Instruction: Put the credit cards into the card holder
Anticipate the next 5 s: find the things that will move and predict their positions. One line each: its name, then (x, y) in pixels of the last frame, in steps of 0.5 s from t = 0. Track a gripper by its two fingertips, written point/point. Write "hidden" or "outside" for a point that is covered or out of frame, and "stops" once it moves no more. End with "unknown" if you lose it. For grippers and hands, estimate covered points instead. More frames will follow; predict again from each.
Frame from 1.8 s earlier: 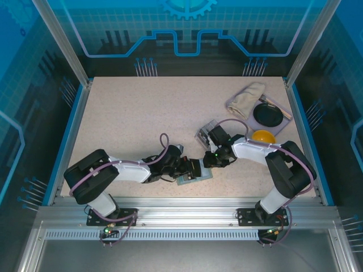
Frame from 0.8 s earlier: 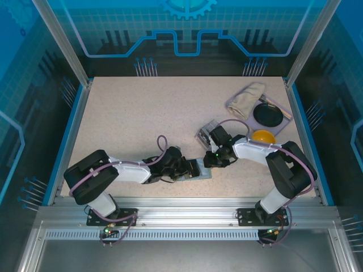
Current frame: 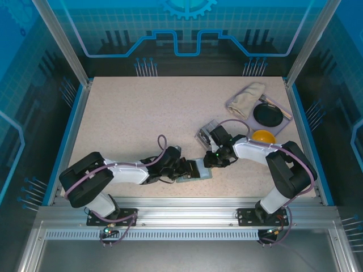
robot's left gripper: (190, 169)/(191, 169) (193, 169)/(194, 169) (193, 169)/(197, 168) (196, 170)/(196, 170) (192, 170)/(196, 169) (186, 172)/(189, 171) (182, 172)/(185, 171) (182, 172)/(183, 172) (179, 172)/(182, 171) (177, 168)/(182, 166) (175, 160)/(182, 157)
robot's right gripper: (206, 166)/(210, 166) (206, 166)/(210, 166) (206, 166)/(211, 166) (206, 166)/(210, 166) (206, 165)/(211, 165) (208, 165)/(214, 166) (209, 161)/(212, 161) (194, 170)/(195, 170) (192, 168)/(195, 168) (198, 157)/(202, 156) (214, 125)/(226, 125)

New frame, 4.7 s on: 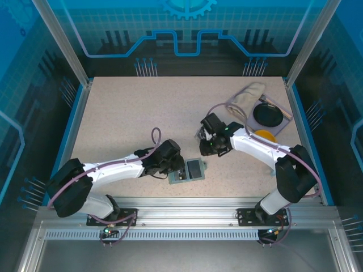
black credit card with white print: (204, 138) (204, 138) (197, 141) (194, 142) (194, 142) (194, 142) (194, 142) (195, 142) (195, 141) (196, 141) (198, 141)
clear plastic card box: (211, 135) (211, 135) (204, 140) (201, 142) (201, 142) (201, 142) (201, 141) (202, 141) (203, 141) (204, 140) (206, 139)
robot's left gripper: (175, 166)/(181, 163) (177, 158)/(184, 154) (177, 156)/(185, 152) (172, 153)/(181, 148) (170, 154)/(179, 149) (163, 155)/(174, 148) stops
robot's right gripper: (204, 151)/(210, 150) (211, 122)/(224, 123) (202, 133)/(213, 134) (199, 133)/(208, 129) (199, 135)/(208, 132) (192, 140)/(200, 136) (193, 140)/(200, 135) (192, 138)/(200, 133) (194, 139)/(202, 134) (197, 139)/(204, 134) (201, 138)/(207, 134)

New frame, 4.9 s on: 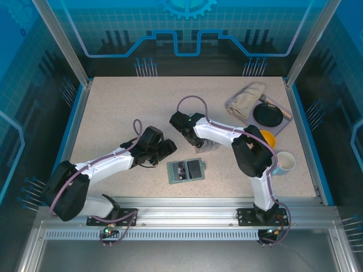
black credit card with white print: (198, 141) (200, 141) (202, 140) (204, 140) (203, 133) (199, 131) (196, 130) (194, 130) (196, 131) (200, 156) (205, 167)
clear plastic card box: (206, 139) (207, 139) (209, 139) (211, 138) (213, 137) stops
robot's left gripper: (162, 157)/(173, 149) (162, 157)/(173, 149) (162, 157)/(173, 149) (162, 157)/(173, 149) (165, 156)/(175, 148) (181, 141)/(187, 133) (189, 132)/(190, 128) (191, 129)/(191, 129) (190, 135)/(192, 131) (166, 162)/(176, 155) (166, 174)/(176, 168)
robot's right gripper: (200, 138)/(206, 133) (202, 138)/(207, 134) (205, 137)/(208, 134) (206, 135)/(207, 134) (205, 132)/(205, 132) (206, 129)/(206, 129) (198, 127)/(198, 127) (199, 128)/(201, 130) (199, 129)/(199, 129) (198, 158)/(198, 158) (206, 163)/(206, 163)

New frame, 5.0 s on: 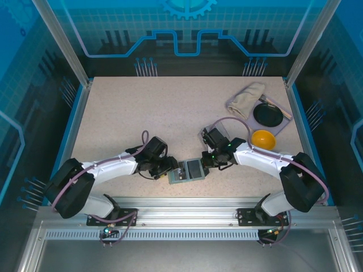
black credit card with white print: (205, 167) (203, 166) (197, 164) (196, 162) (194, 164) (192, 166) (189, 166) (186, 166) stops
robot's left gripper: (166, 174)/(176, 168) (168, 175)/(174, 171) (170, 174)/(176, 171) (172, 173)/(177, 170) (167, 171)/(175, 167) (171, 171)/(177, 168) stops
robot's right gripper: (206, 163)/(206, 163) (202, 163)/(203, 163) (197, 160)/(197, 160) (196, 159)/(196, 159) (203, 153)/(204, 153) (194, 163)/(194, 163) (191, 164)/(191, 164) (187, 165)/(188, 165) (189, 165)/(190, 165) (186, 167)/(187, 167) (185, 167)/(188, 168)

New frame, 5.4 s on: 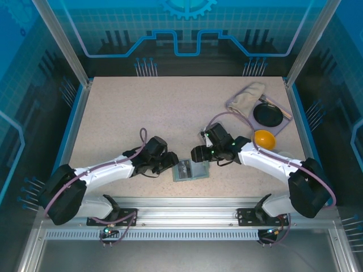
green card holder wallet: (191, 169) (191, 169) (193, 169) (196, 169) (199, 169) stops
robot's left gripper: (168, 166)/(176, 162) (169, 169)/(180, 162) (176, 168)/(183, 163) (188, 158)/(193, 155) (192, 162)/(196, 159) (195, 162)/(200, 160) (196, 163)/(200, 161) (199, 163)/(204, 161) (187, 165)/(193, 163) (189, 169)/(195, 167) (192, 168)/(196, 167)
robot's right gripper: (194, 156)/(207, 155) (199, 164)/(213, 161) (203, 166)/(209, 164) (202, 165)/(210, 164) (213, 165)/(221, 164) (216, 162)/(221, 162) (217, 163)/(218, 163) (210, 162)/(210, 162) (210, 162)/(210, 162) (208, 163)/(208, 163) (204, 165)/(204, 165)

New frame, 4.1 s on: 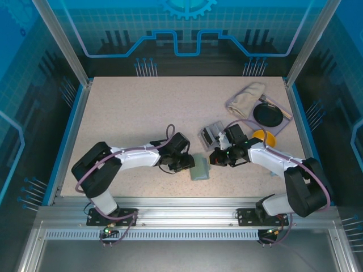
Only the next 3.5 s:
robot's left gripper: (186, 168)/(192, 166) (190, 169)/(195, 167) (192, 168)/(197, 167) (193, 168)/(197, 167) (193, 168)/(197, 167) (169, 153)/(187, 149) (110, 141)/(131, 137) (112, 133)/(132, 131)
robot's right gripper: (210, 162)/(210, 162) (208, 163)/(208, 163) (204, 166)/(204, 166) (203, 165)/(203, 165) (202, 166)/(202, 166) (211, 137)/(229, 136) (240, 136)/(260, 134) (235, 131)/(253, 128)

